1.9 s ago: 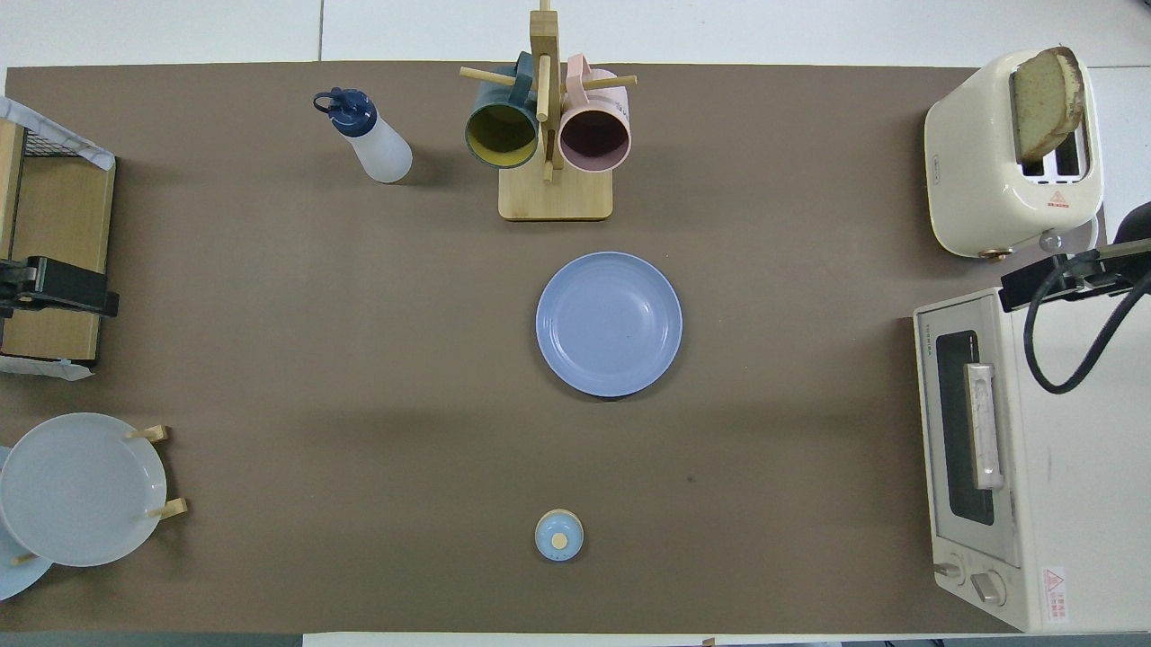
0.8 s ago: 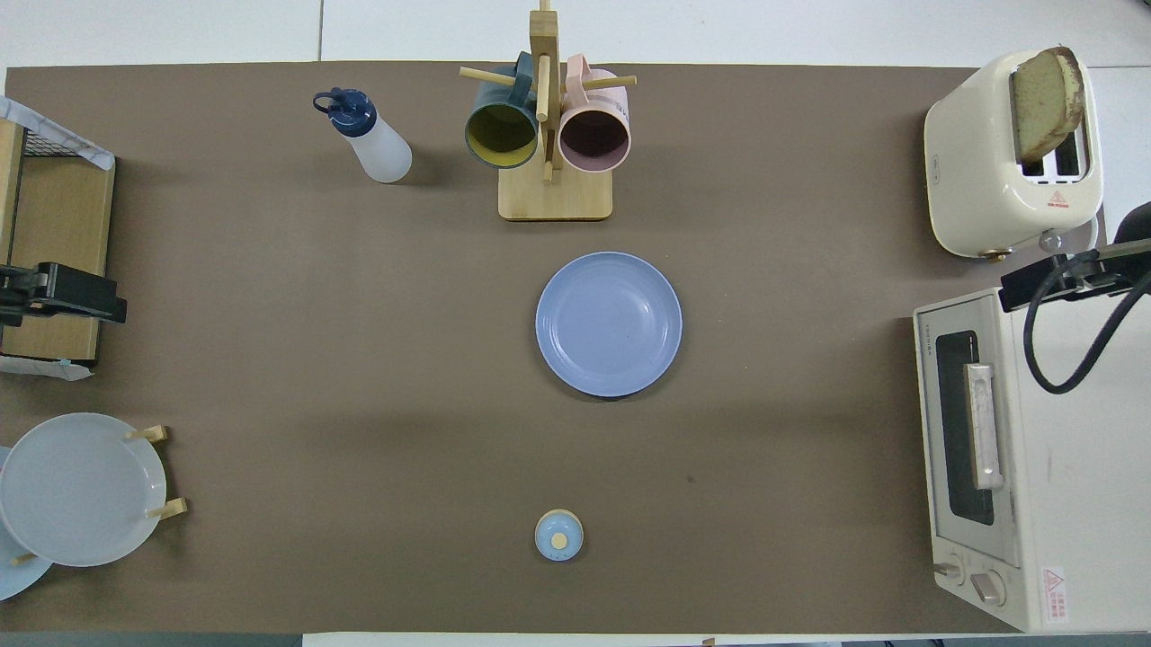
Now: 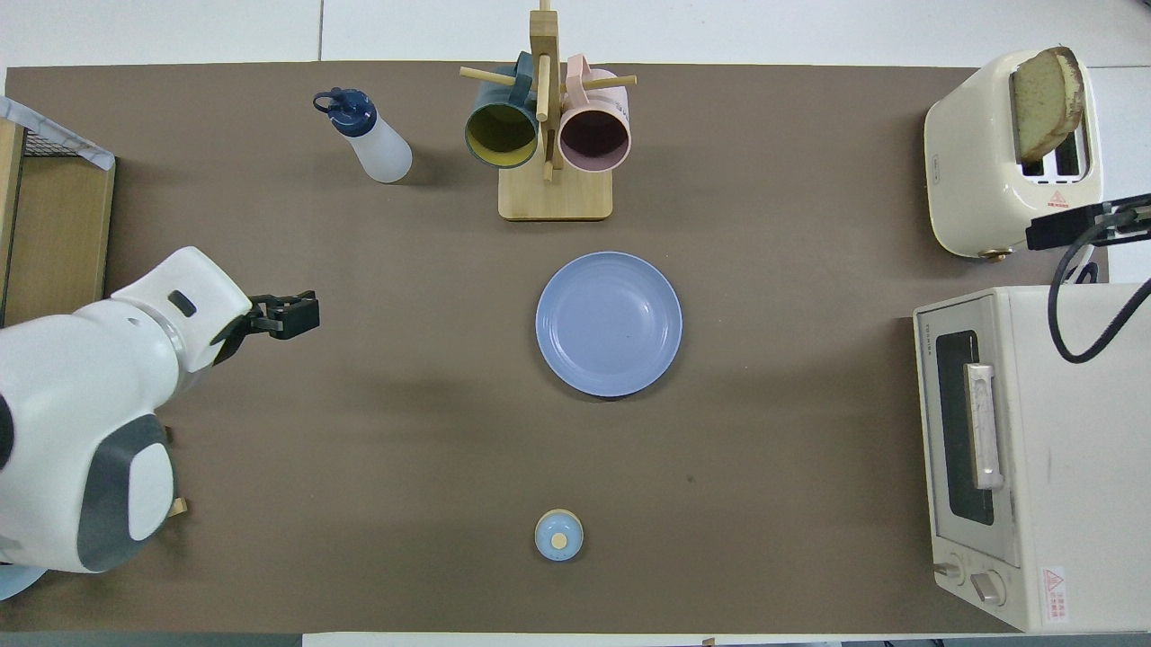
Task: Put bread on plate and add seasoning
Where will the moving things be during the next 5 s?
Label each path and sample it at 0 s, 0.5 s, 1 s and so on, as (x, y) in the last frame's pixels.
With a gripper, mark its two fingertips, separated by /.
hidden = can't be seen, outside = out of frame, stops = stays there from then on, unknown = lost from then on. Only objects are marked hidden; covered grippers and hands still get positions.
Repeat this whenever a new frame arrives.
slice of bread: (1045, 106) (1045, 106) (1045, 106) (1041, 110) (1046, 134) (966, 169) (785, 222) (632, 278) (601, 311) (583, 332) (593, 332)
squeeze bottle with blue cap: (369, 138) (369, 138) (369, 138) (369, 138) (369, 138) (369, 138) (369, 138) (369, 138) (368, 125) (365, 107) (359, 91)
robot's left gripper: (307, 295)/(229, 289) (380, 278)/(315, 272) (411, 259)/(351, 258) (404, 213)/(342, 218) (393, 166)/(328, 172) (415, 145)/(351, 150) (404, 141)/(341, 146) (397, 127)/(334, 133) (410, 129)/(349, 136) (390, 105)/(329, 114) (387, 119)/(346, 122)
robot's right gripper: (1137, 222)/(1035, 236) (1116, 120)/(1022, 139) (1110, 96)/(1025, 108) (1066, 97)/(1039, 101) (1080, 129)/(1072, 131) (1014, 135)/(1007, 136) (805, 193)/(799, 194) (647, 258)/(641, 259) (609, 298)/(604, 298) (592, 320)/(587, 320) (607, 320)/(602, 320)

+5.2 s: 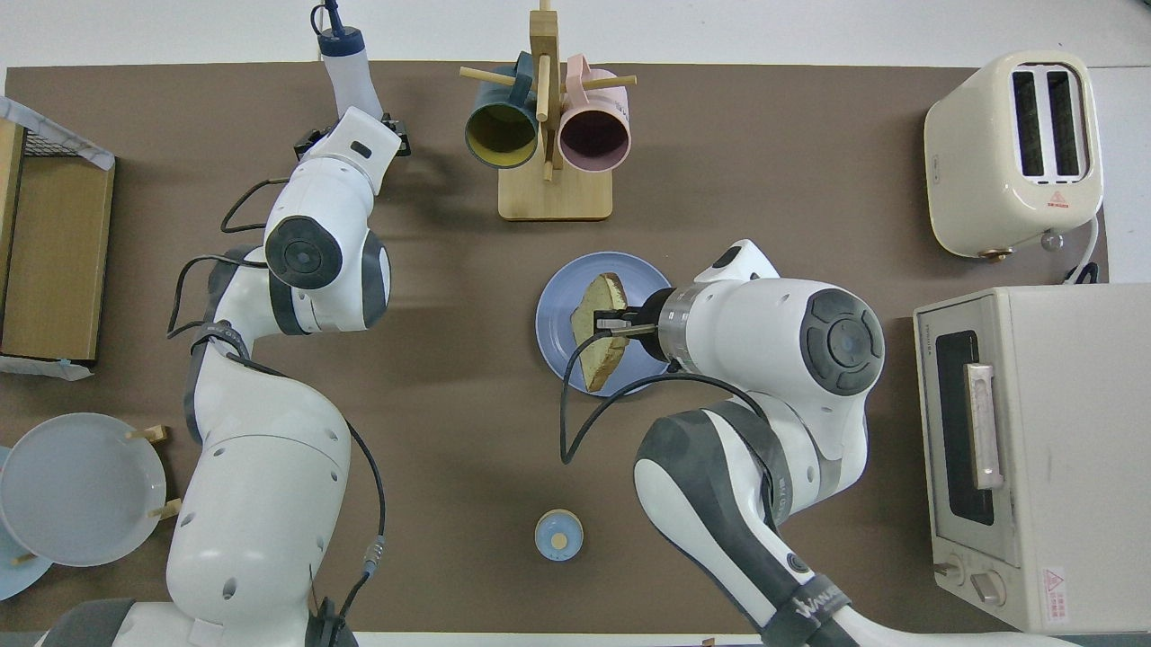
slice of bread: (601, 331) (609, 334) (623, 331) stops
squeeze bottle with blue cap: (354, 90) (321, 58) (318, 82) (328, 191) (363, 293) (407, 343) (435, 366) (445, 376) stops
robot's left gripper: (384, 115)/(343, 120) (361, 88)/(325, 97) (350, 118)/(309, 117) (339, 243)/(307, 218) (352, 344)/(334, 308) (406, 388)/(388, 348) (430, 402)/(413, 362) (441, 411)/(424, 371) stops
robot's right gripper: (617, 318)/(612, 318) (641, 326)/(625, 326) (706, 296)/(644, 290) (726, 280)/(652, 277) (714, 323)/(637, 308) (629, 355)/(554, 320) (552, 329)/(508, 299) (537, 320)/(506, 300) (536, 322)/(511, 306) (530, 321)/(521, 315) (544, 311)/(539, 307)

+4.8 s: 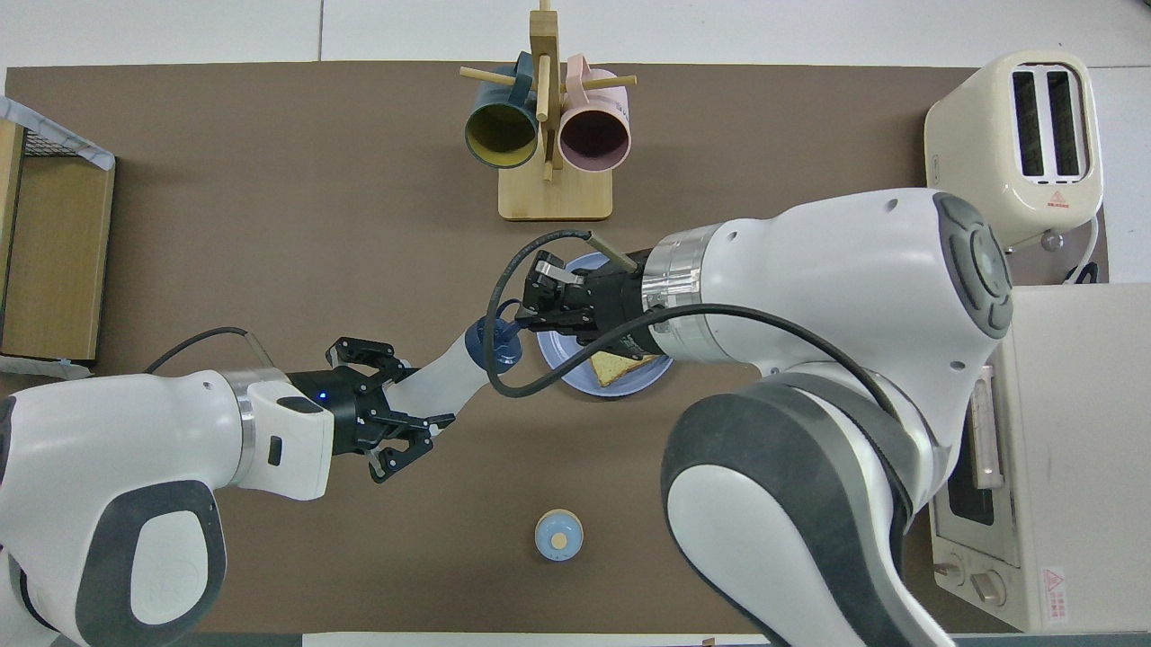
squeeze bottle with blue cap: (450, 379) (455, 379) (455, 381) (460, 357) (487, 335) (502, 323) hidden (515, 321) (510, 310) (515, 302) (526, 304)
robot's left gripper: (444, 412)/(427, 372) (448, 414)/(430, 374) (447, 419)/(430, 379) (444, 399)/(423, 359) (461, 362)/(442, 323) (467, 356)/(455, 317) (458, 333)/(452, 293) (494, 349)/(493, 308) (454, 312)/(451, 270) (472, 314)/(471, 272) (489, 321)/(488, 279)
robot's right gripper: (534, 318)/(525, 312) (571, 287)/(568, 284) (604, 299)/(570, 270) (731, 301)/(653, 276) (945, 299)/(855, 302) (1039, 286)/(945, 293) (1056, 290)/(960, 297) (1064, 284)/(968, 291) (1067, 291)/(971, 299) (1078, 296)/(982, 302) (1084, 292)/(986, 298)

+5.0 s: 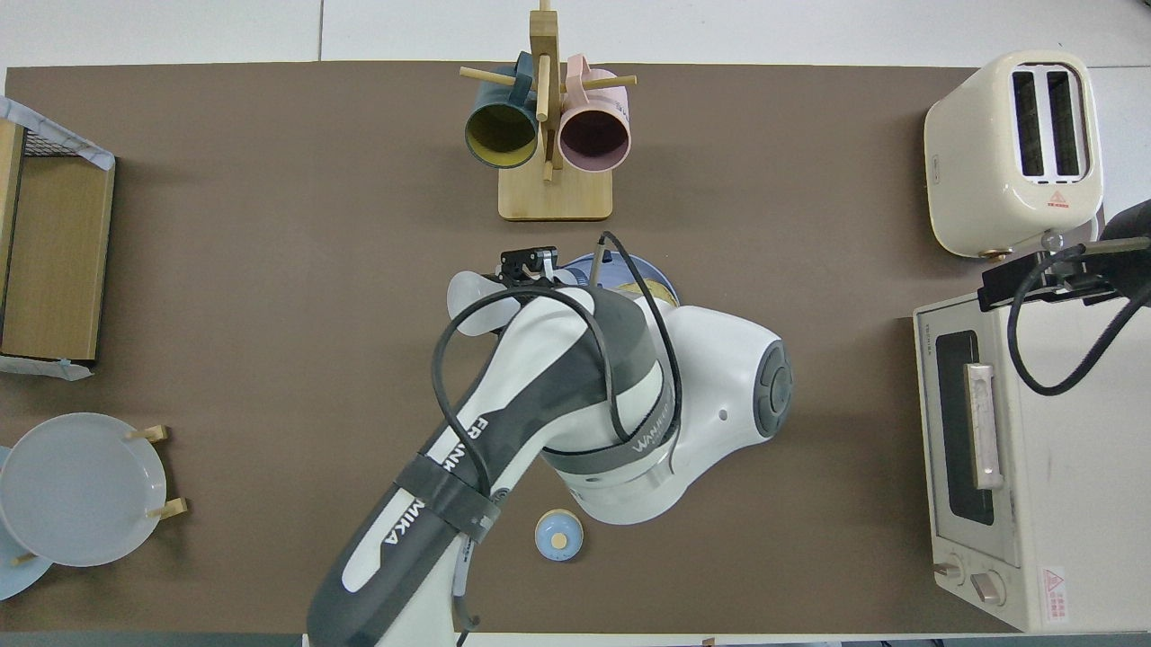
squeeze bottle with blue cap: (527, 304) (471, 270) (361, 221) (308, 173) (332, 143) (342, 134) (350, 112) (370, 111) (389, 118) (392, 127) (391, 132)
robot's left gripper: (485, 317)/(483, 275) (434, 285)/(428, 242) (312, 261)/(289, 218) (299, 220)/(257, 194) (357, 178)/(314, 167) (368, 159)/(329, 153) (376, 133)/(338, 130) (398, 128)/(363, 123) (410, 140)/(375, 134) (412, 153)/(378, 147) (411, 158)/(377, 151)

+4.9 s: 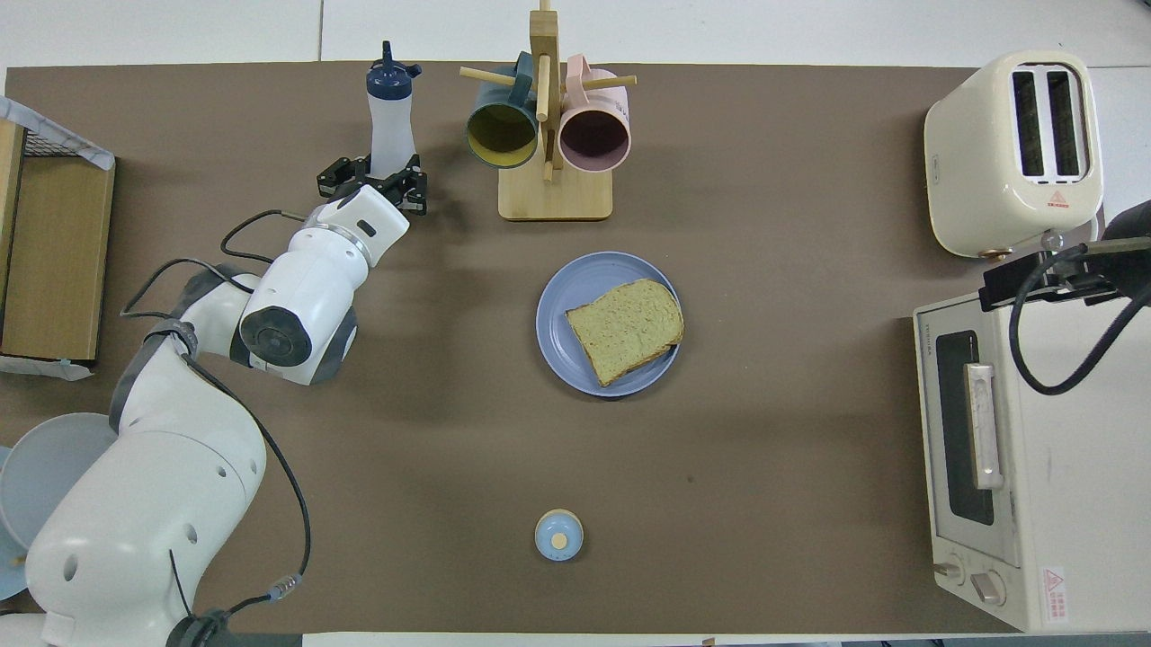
squeeze bottle with blue cap: (392, 131) (389, 136) (386, 146) (381, 164) (378, 176) (374, 180) stops
robot's left gripper: (411, 156)/(377, 150) (409, 162)/(375, 155) (408, 167)/(374, 161) (408, 175)/(374, 169) (407, 180)/(373, 174) (406, 180)/(373, 175) (413, 206)/(355, 197) (409, 207)/(350, 199) (380, 243)/(316, 237) (418, 308)/(339, 302) (283, 319)/(180, 301)

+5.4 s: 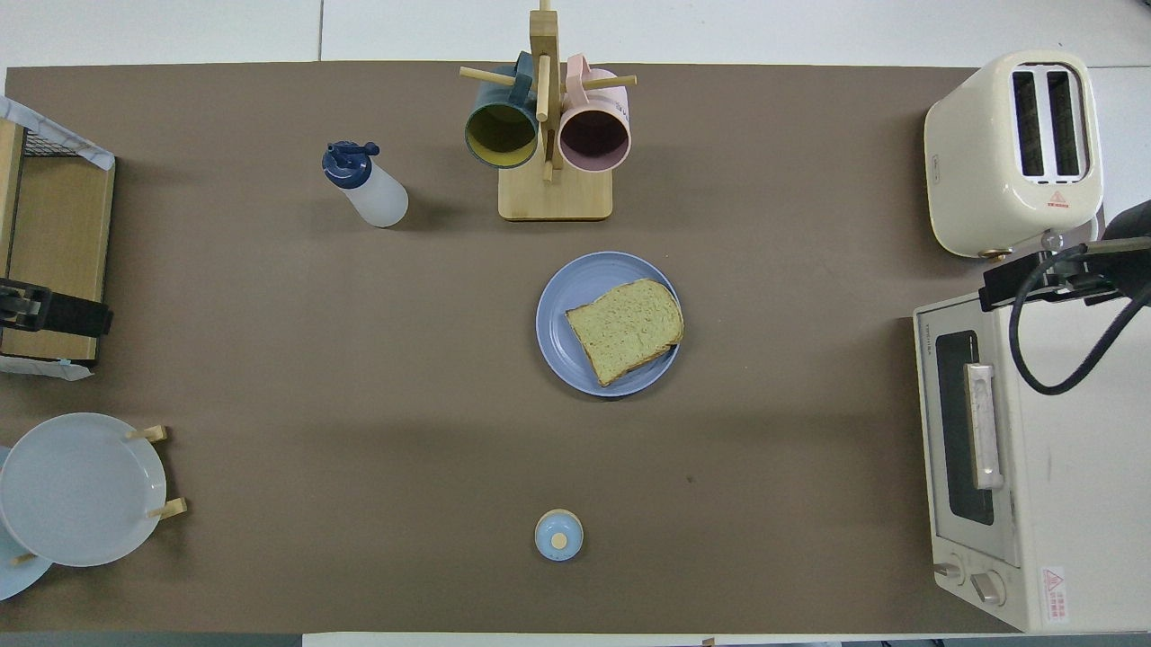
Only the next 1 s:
robot's left gripper: (97, 319)/outside (56, 316)/outside (89, 280)/outside

